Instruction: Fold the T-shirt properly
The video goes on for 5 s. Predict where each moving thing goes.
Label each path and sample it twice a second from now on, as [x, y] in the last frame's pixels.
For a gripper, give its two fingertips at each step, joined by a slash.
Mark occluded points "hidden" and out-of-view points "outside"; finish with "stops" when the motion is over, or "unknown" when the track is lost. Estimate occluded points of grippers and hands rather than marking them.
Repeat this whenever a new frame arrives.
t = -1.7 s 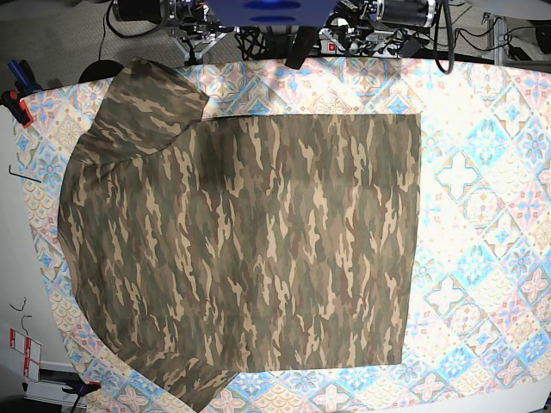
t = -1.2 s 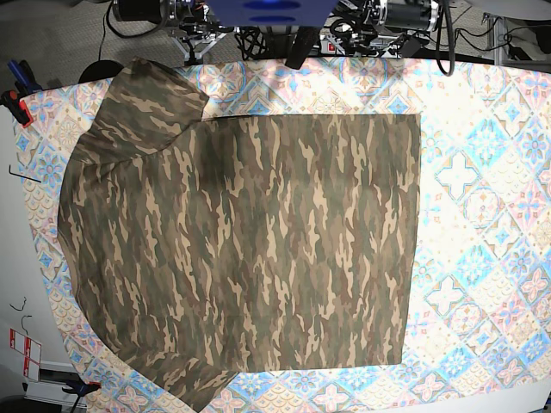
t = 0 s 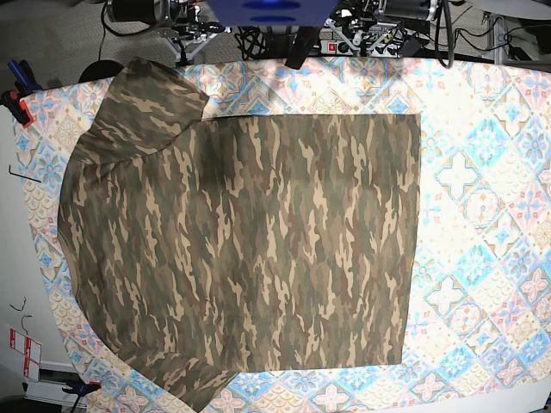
left gripper: [187, 55]/[192, 54] [181, 41]/[186, 40] [175, 26]/[180, 26] outside outside outside [119, 42]/[123, 42] [88, 94]/[92, 94] [78, 107]/[97, 110] [60, 117]/[100, 123] [81, 105]/[118, 110]
right gripper: [354, 46]/[359, 48] [358, 35]/[363, 36] [362, 24]/[367, 25] [372, 13]/[377, 13] [384, 17]/[389, 17] [394, 37]/[398, 37] [390, 98]/[395, 98] [388, 148]/[401, 148] [415, 157]/[432, 157] [443, 161]/[461, 161] [442, 162]/[460, 162]

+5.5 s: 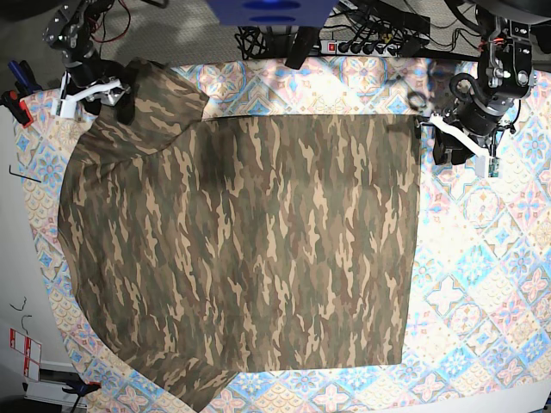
camouflage T-shirt: [234, 237] [234, 237] [234, 237] [233, 238] [232, 238] [233, 234] [238, 232] [249, 235] [257, 242] [257, 258] [257, 272]
left gripper: [91, 113]/[127, 120] [106, 107]/[141, 115] [121, 101]/[156, 110] [127, 97]/[158, 106] [127, 94]/[151, 103] [121, 99]/[135, 104] [113, 109]/[119, 113] [103, 126]/[108, 129] [97, 155]/[102, 158] [97, 197]/[102, 200] [100, 237]/[105, 241]
right gripper: [439, 163]/[457, 163] [429, 149]/[444, 153] [420, 135]/[431, 142] [396, 133]/[404, 140] [363, 139]/[369, 145] [359, 127]/[364, 133] [371, 123]/[376, 128] [396, 136]/[400, 141] [420, 148]/[424, 154] [416, 191]/[419, 197] [412, 228]/[416, 234]

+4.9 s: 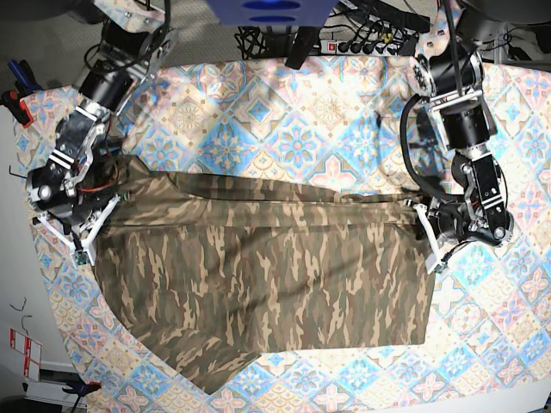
left gripper: [97, 231]/[102, 234] [110, 258]/[115, 261] [122, 280]/[133, 280] [134, 302]/[154, 297] [131, 307]/[156, 300] [115, 276]/[140, 266] [97, 238]/[120, 225] [93, 211]/[114, 197] [108, 207]/[130, 195] [113, 221]/[133, 211] [115, 230]/[133, 220]
right gripper: [412, 225]/[416, 231] [409, 229]/[413, 236] [406, 226]/[411, 237] [404, 223]/[411, 238] [427, 247]/[431, 267] [432, 236]/[436, 258] [432, 216]/[437, 237] [432, 202]/[437, 224] [431, 201]/[437, 222] [432, 205]/[436, 226] [434, 210]/[435, 231]

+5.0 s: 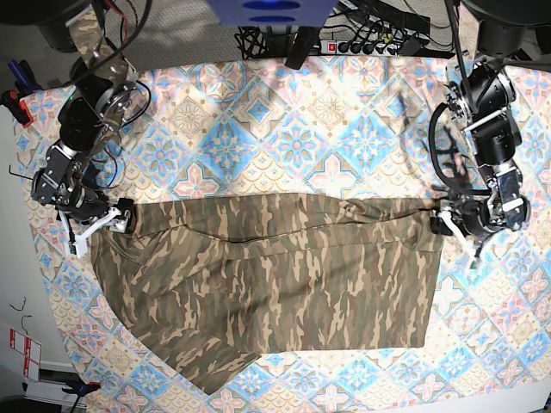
camouflage T-shirt: [257, 279] [257, 279] [258, 280] [254, 269] [251, 246] [241, 213] [245, 197] [245, 195] [245, 192] [256, 185] [268, 178]
left gripper: [115, 230]/[133, 220] [116, 229]/[134, 219] [118, 217]/[123, 213] [108, 203]/[113, 200] [97, 181]/[102, 177] [82, 141]/[88, 138] [79, 136]/[84, 132] [73, 134]/[83, 125] [52, 141]/[74, 125] [31, 160]/[59, 140] [23, 171]/[51, 149]
right gripper: [434, 210]/[435, 231] [425, 214]/[424, 237] [422, 234]/[426, 242] [416, 214]/[421, 222] [412, 179]/[417, 186] [416, 152]/[420, 159] [418, 125]/[422, 132] [419, 121]/[425, 132] [422, 114]/[429, 131] [426, 108]/[434, 127] [432, 106]/[441, 128]

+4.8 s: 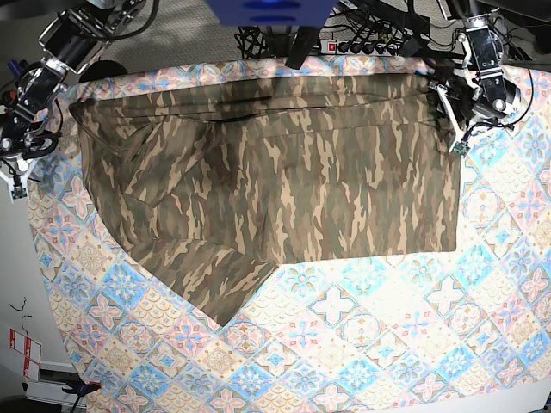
left gripper: [22, 168]/[51, 146] [24, 175]/[52, 154] [31, 208]/[59, 188] [69, 269]/[94, 253] [106, 269]/[127, 258] [127, 254]/[146, 244] [140, 255]/[160, 245] [146, 256]/[165, 246] [143, 251]/[159, 243] [138, 242]/[147, 237] [126, 239]/[131, 235]
right gripper: [431, 102]/[440, 123] [433, 113]/[443, 135] [433, 141]/[443, 162] [430, 161]/[440, 181] [428, 157]/[439, 176] [429, 155]/[439, 174] [441, 176]/[450, 196] [437, 211]/[442, 232] [422, 229]/[426, 247] [411, 236]/[416, 247] [402, 235]/[407, 242]

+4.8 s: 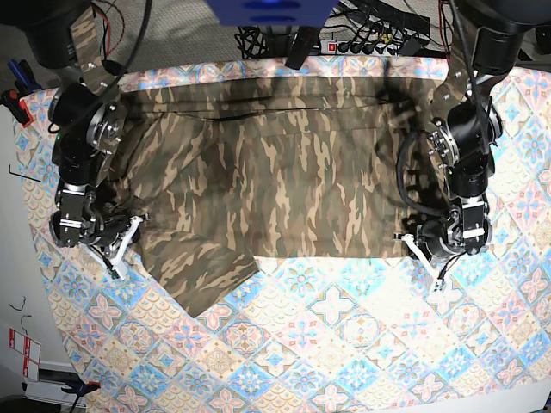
camouflage T-shirt: [264, 176] [258, 173] [251, 168] [247, 160] [248, 153] [245, 145] [242, 136] [242, 129] [250, 127] stops
left gripper: [134, 237]/[139, 233] [113, 242]/[118, 237] [95, 238]/[100, 234] [88, 208]/[93, 204] [80, 200]/[85, 196] [78, 179]/[85, 175] [77, 158]/[84, 153] [72, 142]/[82, 136] [59, 147]/[79, 135] [64, 159]/[84, 145] [86, 202]/[107, 184]
right gripper: [405, 241]/[410, 248] [398, 226]/[404, 232] [396, 213]/[401, 219] [405, 207]/[410, 214] [409, 194]/[415, 201] [412, 177]/[417, 185] [415, 160]/[420, 168] [420, 145]/[426, 155] [433, 139]/[441, 157] [428, 135]/[440, 157] [434, 123]/[448, 148]

